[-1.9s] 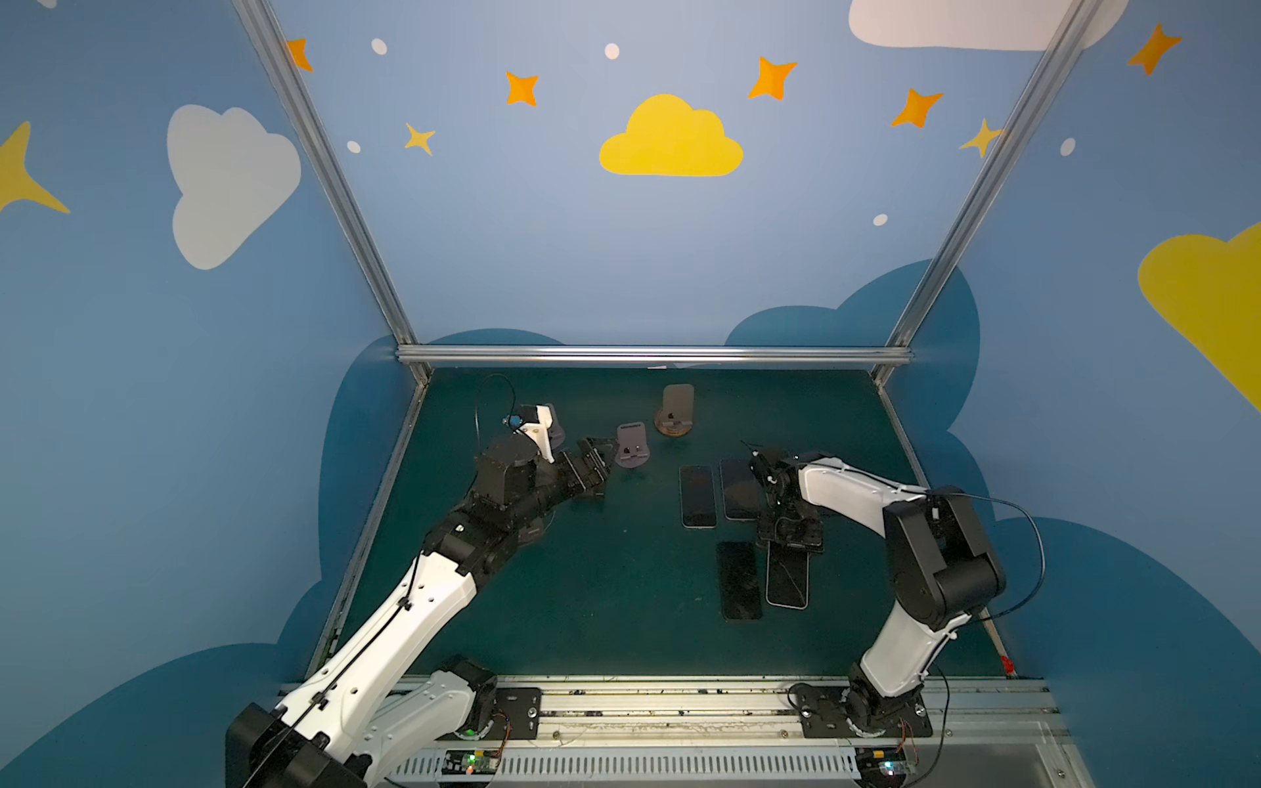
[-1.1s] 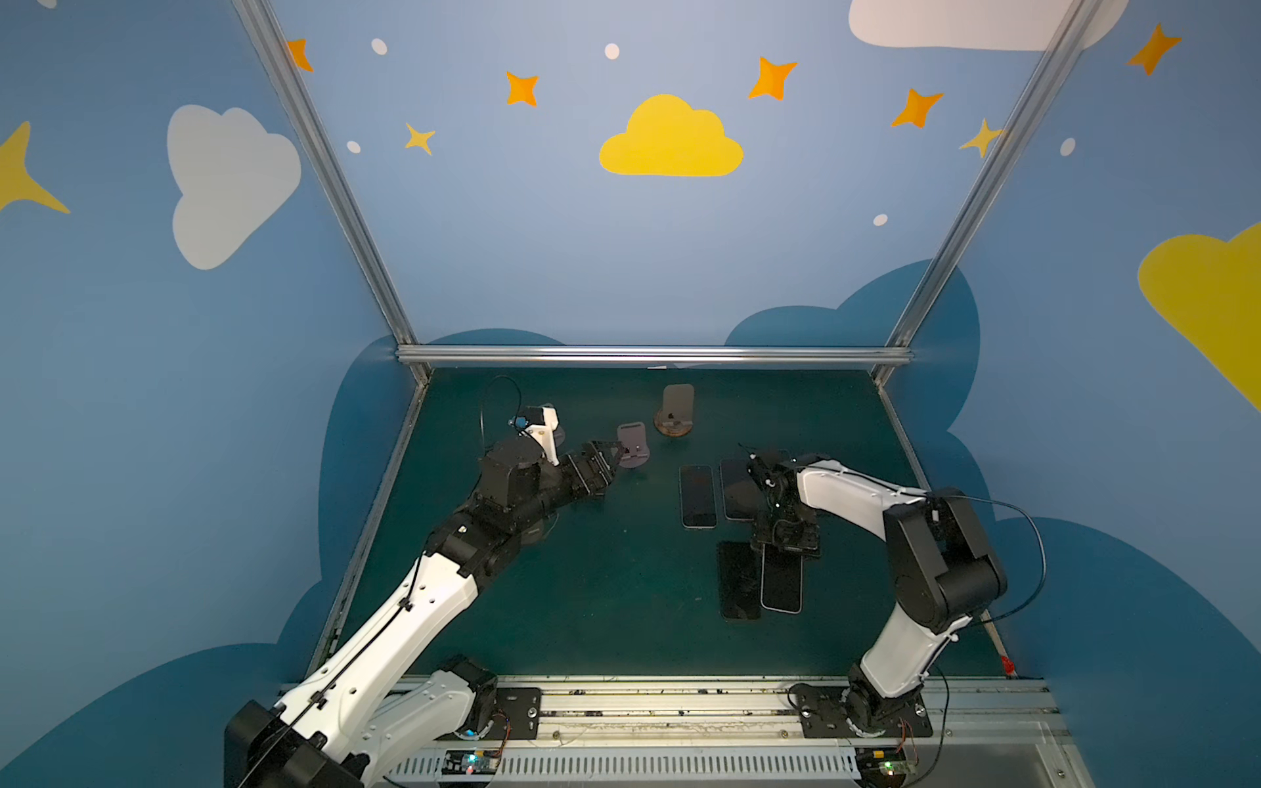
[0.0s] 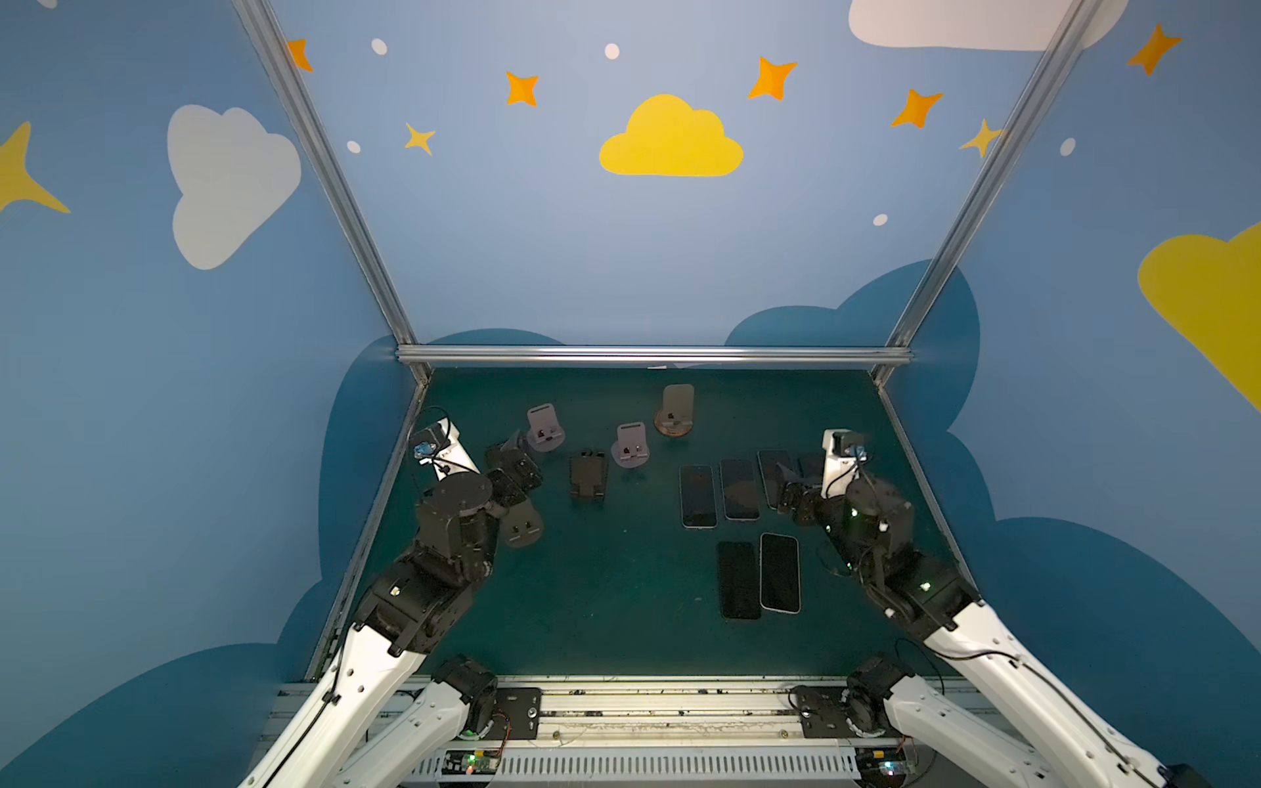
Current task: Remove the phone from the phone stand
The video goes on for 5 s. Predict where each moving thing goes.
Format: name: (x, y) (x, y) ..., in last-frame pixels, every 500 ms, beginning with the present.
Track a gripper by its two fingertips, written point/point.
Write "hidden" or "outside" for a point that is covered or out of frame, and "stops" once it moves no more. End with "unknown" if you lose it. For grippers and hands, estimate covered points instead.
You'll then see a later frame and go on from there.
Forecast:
dark grey phone stand: (520, 522) (520, 522) (523, 524) (535, 533) (545, 516) (536, 511) (534, 514) (565, 530) (615, 534) stops
left gripper: (516, 433)/(540, 469) (457, 498)/(523, 511) (488, 444)/(524, 478) (522, 519)/(548, 527) (539, 505)/(563, 509) (534, 496)/(560, 500) (532, 498)/(557, 503) (563, 512)/(587, 520) (619, 517)/(643, 517) (609, 523)/(645, 522) (487, 506)/(565, 498)
right gripper: (780, 473)/(806, 479) (802, 457)/(834, 465) (814, 446)/(842, 454) (803, 458)/(830, 464) (795, 461)/(825, 467) stops

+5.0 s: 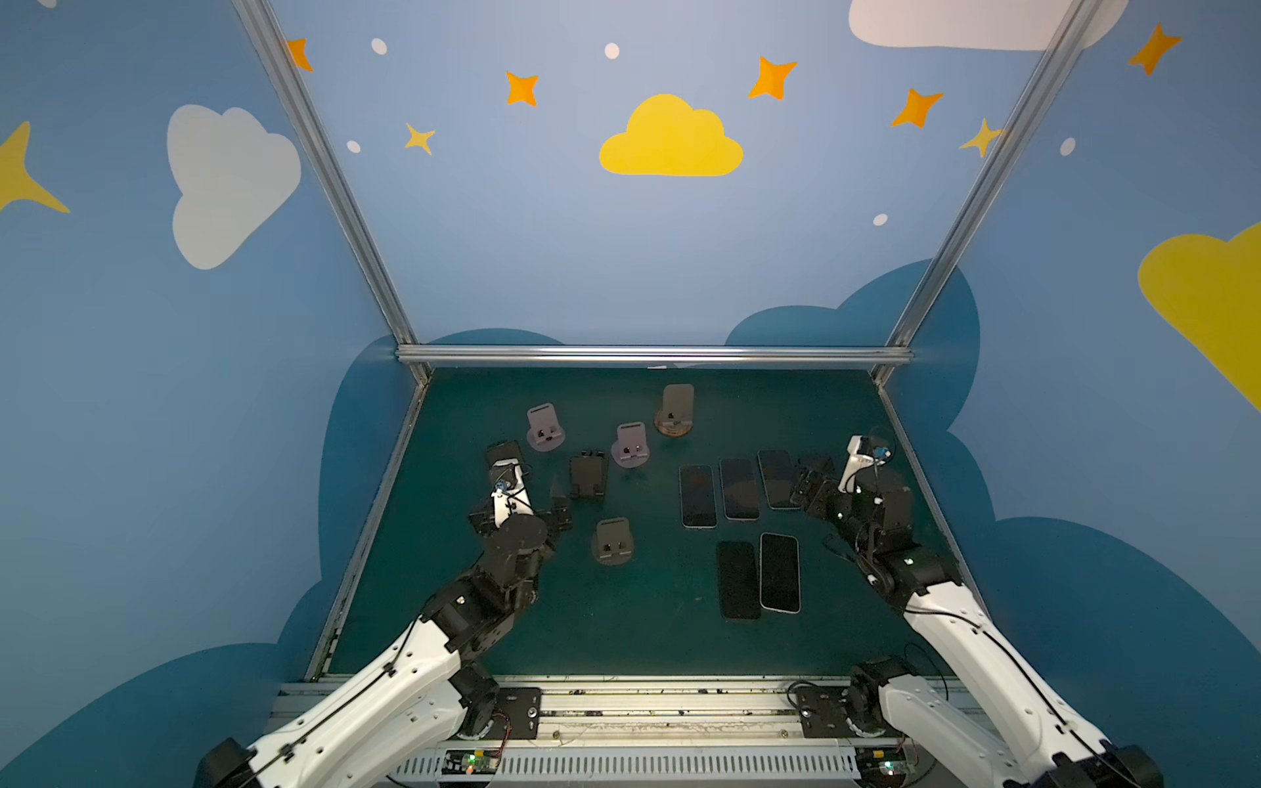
left gripper: (479, 504)/(560, 496) (445, 510)/(514, 492) (450, 497)/(514, 486) (470, 484)/(523, 476) stops
right gripper: (796, 467)/(829, 463) (792, 467)/(837, 463) (790, 481)/(840, 472) (806, 467)/(859, 463) stops

